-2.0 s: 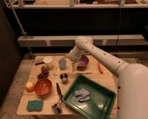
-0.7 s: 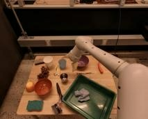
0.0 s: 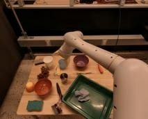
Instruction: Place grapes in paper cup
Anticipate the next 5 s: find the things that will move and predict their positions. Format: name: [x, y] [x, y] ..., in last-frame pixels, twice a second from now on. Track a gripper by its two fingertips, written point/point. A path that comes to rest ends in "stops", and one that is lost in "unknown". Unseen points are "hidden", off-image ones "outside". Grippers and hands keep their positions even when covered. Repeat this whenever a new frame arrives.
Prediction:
bunch of dark red grapes: [43, 73] [43, 73] [43, 73] [43, 73] [43, 73] [43, 73] [43, 73] [43, 73] [43, 74] [45, 68] [47, 61]
robot's right gripper: [65, 65]/[52, 55] [54, 61]/[38, 58] [54, 64]/[38, 64] [54, 64]/[38, 64] [44, 67]/[28, 69] [43, 72]/[28, 75] [48, 72]/[33, 74] [46, 73]/[35, 74] [41, 73]/[39, 73] [41, 67]/[40, 67] [45, 55]/[44, 55]

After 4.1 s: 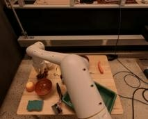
bunch of dark red grapes: [43, 74] [45, 67] [48, 60] [49, 49] [46, 47] [45, 47] [44, 49] [44, 51] [44, 53] [42, 54] [43, 56]
robot's right gripper: [41, 72]/[39, 72] [41, 65]/[40, 65] [45, 53]/[44, 53] [49, 42]/[48, 42] [47, 40]/[46, 39] [45, 40]/[44, 40] [44, 42]/[43, 42] [43, 44]/[42, 43] [42, 45]/[42, 45] [42, 47]/[41, 47] [43, 51]/[42, 50]

